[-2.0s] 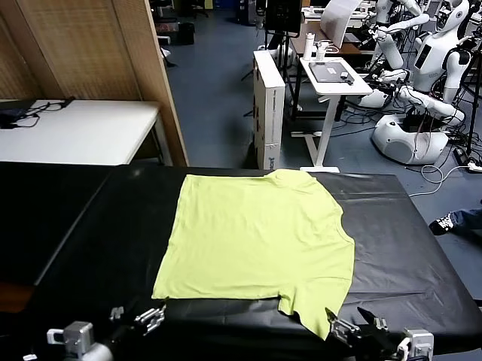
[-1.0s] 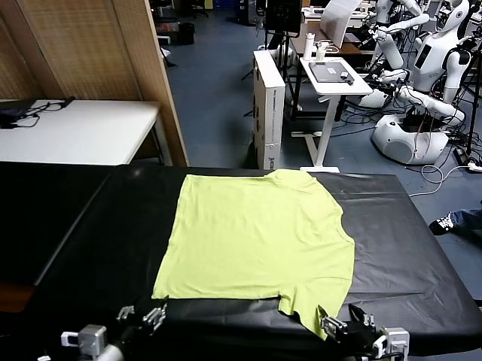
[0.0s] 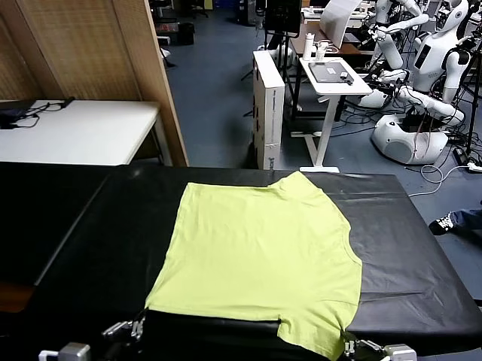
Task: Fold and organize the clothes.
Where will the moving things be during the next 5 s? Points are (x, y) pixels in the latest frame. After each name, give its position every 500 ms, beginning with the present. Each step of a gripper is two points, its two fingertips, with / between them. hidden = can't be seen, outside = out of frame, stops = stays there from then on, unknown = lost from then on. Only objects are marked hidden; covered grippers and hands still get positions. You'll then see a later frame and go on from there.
lime green t-shirt: (262, 259) (262, 254) (261, 236) (260, 231) (259, 226) (259, 225) (260, 225) (260, 225) (260, 226) (257, 232) (247, 243)
robot's left gripper: (147, 306)/(151, 306) (150, 276)/(153, 276) (159, 258)/(162, 257) (164, 250)/(167, 249) (162, 241)/(165, 241) (167, 242)/(171, 242) (154, 252)/(183, 252) (158, 262)/(186, 261) (163, 262)/(185, 262) (154, 267)/(157, 267) (137, 292)/(140, 292)
robot's right gripper: (336, 317)/(333, 317) (332, 274)/(329, 275) (334, 243)/(332, 243) (327, 229)/(324, 229) (328, 225)/(325, 225) (334, 228)/(322, 228) (359, 245)/(329, 250) (364, 258)/(334, 264) (350, 263)/(346, 264) (346, 273)/(344, 274) (338, 286)/(336, 287)

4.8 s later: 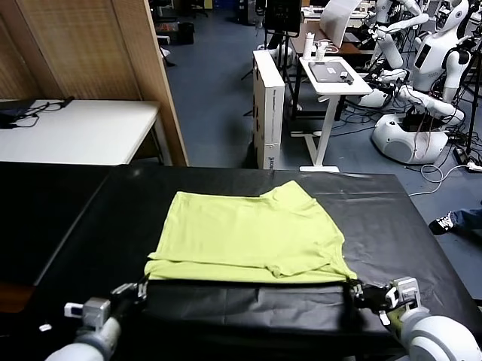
lime green t-shirt: (251, 238) (242, 250) stops
robot's left gripper: (143, 284)/(146, 285) (136, 291)/(139, 291) (130, 291)/(141, 293) (112, 265)/(145, 264) (125, 211)/(154, 211) (141, 198)/(167, 197) (149, 198)/(173, 197) (153, 196)/(177, 196) (156, 199)/(178, 199) (166, 202)/(172, 202) (167, 200)/(169, 200)
robot's right gripper: (339, 280)/(336, 281) (338, 292)/(335, 293) (351, 290)/(329, 296) (346, 247)/(316, 254) (333, 196)/(308, 200) (316, 184)/(292, 188) (313, 188)/(291, 192) (311, 192)/(288, 196) (310, 194)/(288, 198) (302, 195)/(291, 197) (297, 189)/(295, 189)

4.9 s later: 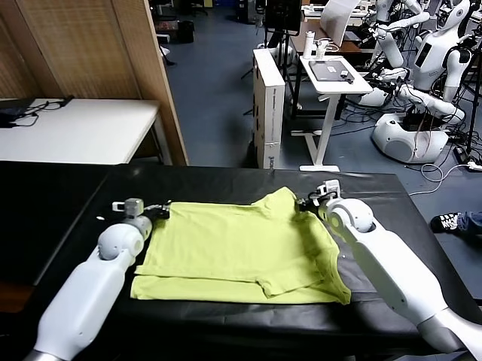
lime green t-shirt: (242, 252) (241, 254) (240, 256) (240, 264) (240, 267) (240, 268) (240, 268) stops
robot's left gripper: (168, 201)/(170, 201) (160, 199)/(163, 199) (151, 208)/(153, 208) (151, 229)/(153, 229) (143, 250)/(146, 251) (141, 264)/(147, 265) (123, 252)/(153, 253) (135, 234)/(163, 234) (142, 239)/(169, 239) (153, 238)/(157, 238) (150, 236)/(152, 236)
robot's right gripper: (296, 192)/(294, 192) (302, 181)/(299, 182) (313, 198)/(311, 198) (319, 239)/(317, 240) (320, 258)/(318, 259) (324, 257)/(315, 261) (336, 230)/(309, 240) (329, 216)/(304, 221) (325, 218)/(300, 223) (314, 222)/(308, 223) (314, 223)/(310, 223)

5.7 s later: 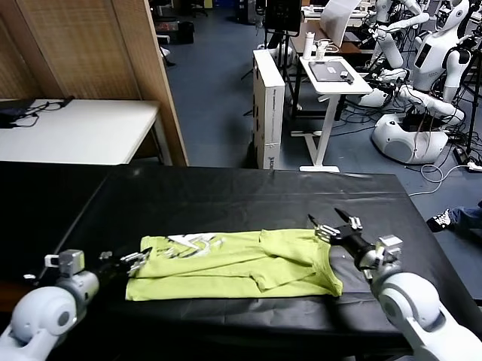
lime green t-shirt: (236, 265) (236, 265) (236, 265) (237, 265) (237, 265) (215, 264) (203, 263) (226, 262) (236, 262) stops
robot's left gripper: (126, 244)/(153, 245) (123, 264)/(147, 263) (136, 269)/(158, 267) (147, 271)/(169, 269) (151, 270)/(161, 269) (134, 260)/(139, 259) (128, 248)/(133, 248) (212, 253)/(216, 252) (245, 252)/(249, 251) (253, 255)/(257, 255) (255, 257)/(278, 255)
robot's right gripper: (333, 205)/(306, 211) (350, 213)/(321, 219) (351, 215)/(322, 220) (348, 215)/(319, 221) (343, 220)/(314, 226) (344, 221)/(315, 227) (349, 222)/(319, 228) (368, 234)/(335, 240) (372, 240)/(338, 246) (368, 243)/(334, 249) (356, 244)/(324, 253)

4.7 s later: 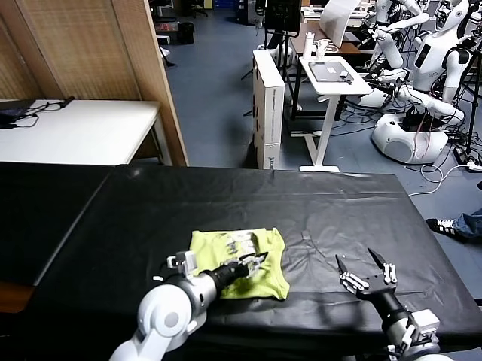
robot's left gripper: (255, 256)/(265, 255) (244, 250)/(268, 249) (195, 247)/(222, 249) (177, 251)/(205, 252) (175, 255)/(202, 256) (175, 252)/(203, 252) (176, 246)/(204, 246) (177, 248)/(204, 248) (178, 249)/(205, 247) (183, 253)/(208, 248) (182, 258)/(205, 251)
robot's right gripper: (365, 244)/(331, 250) (335, 250)/(305, 262) (304, 244)/(279, 263) (277, 228)/(253, 248) (276, 226)/(254, 246) (311, 217)/(286, 232) (303, 218)/(277, 234) (305, 223)/(282, 240) (312, 210)/(284, 222) stops

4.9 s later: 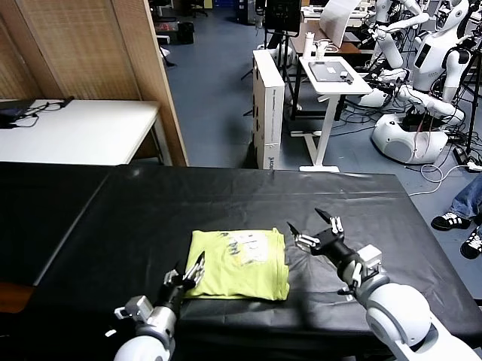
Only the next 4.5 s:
lime green t-shirt: (236, 265) (236, 265) (230, 265) (160, 257) (176, 256) (191, 255) (201, 260) (201, 260) (213, 260) (232, 259)
robot's left gripper: (184, 257)/(205, 251) (187, 257)/(203, 252) (188, 253)/(191, 252) (121, 233)/(125, 232) (148, 218)/(152, 218) (222, 240)/(227, 238) (201, 236)/(226, 232) (186, 239)/(212, 235) (177, 241)/(204, 237) (179, 240)/(205, 236)
robot's right gripper: (313, 205)/(284, 219) (311, 207)/(282, 221) (313, 210)/(285, 224) (311, 217)/(283, 229) (311, 224)/(283, 236) (297, 230)/(270, 242) (271, 252)/(245, 257) (249, 259)/(231, 262) (249, 260)/(247, 260) (294, 254)/(291, 254)

